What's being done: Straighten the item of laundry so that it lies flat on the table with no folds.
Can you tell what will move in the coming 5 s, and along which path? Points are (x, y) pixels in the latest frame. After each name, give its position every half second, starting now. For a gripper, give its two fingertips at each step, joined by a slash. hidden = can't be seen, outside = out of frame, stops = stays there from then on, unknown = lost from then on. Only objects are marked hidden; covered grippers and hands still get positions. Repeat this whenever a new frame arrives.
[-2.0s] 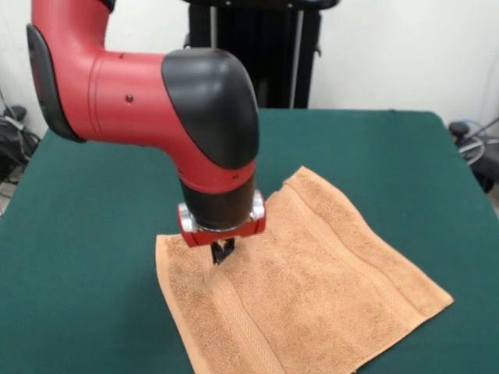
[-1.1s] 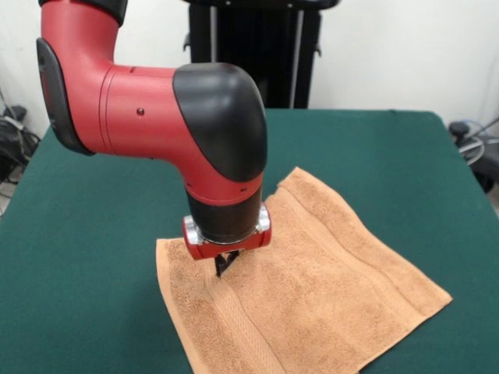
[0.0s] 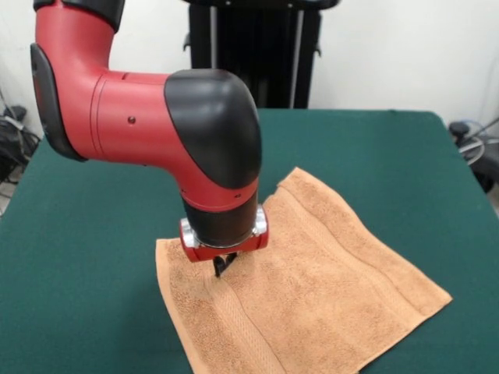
orange towel: (295, 286) (294, 286) (293, 286) (292, 286) (292, 285) (289, 280) (287, 275) stops
gripper: (229, 275)/(229, 275) (228, 274)/(228, 274) (225, 273)/(225, 273) (224, 272)/(224, 272) (216, 264)/(216, 264) (212, 249)/(212, 249) (213, 221)/(213, 221) (209, 192)/(209, 192) (201, 178)/(201, 178) (211, 181)/(211, 181) (248, 201)/(248, 201)

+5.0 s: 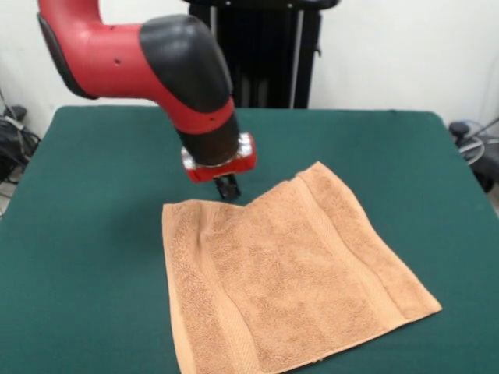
gripper: (236, 196)/(236, 196) (272, 205)/(272, 205) (271, 205)/(271, 205) (272, 206)/(272, 206) (277, 205)/(277, 205) (278, 206)/(278, 206) (277, 205)/(277, 205) (277, 194)/(277, 194) (275, 194)/(275, 194) (276, 196)/(276, 196) (297, 210)/(297, 210)

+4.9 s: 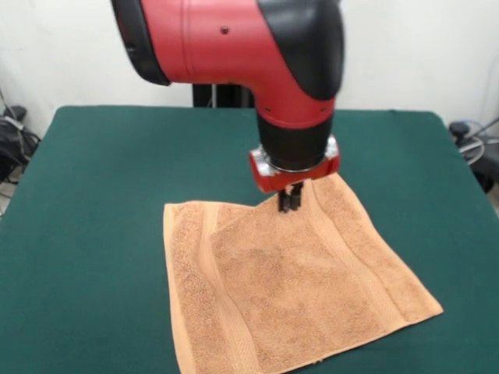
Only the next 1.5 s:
gripper: (295, 210)/(295, 210) (299, 226)/(299, 226) (254, 248)/(254, 248) (191, 252)/(191, 252)

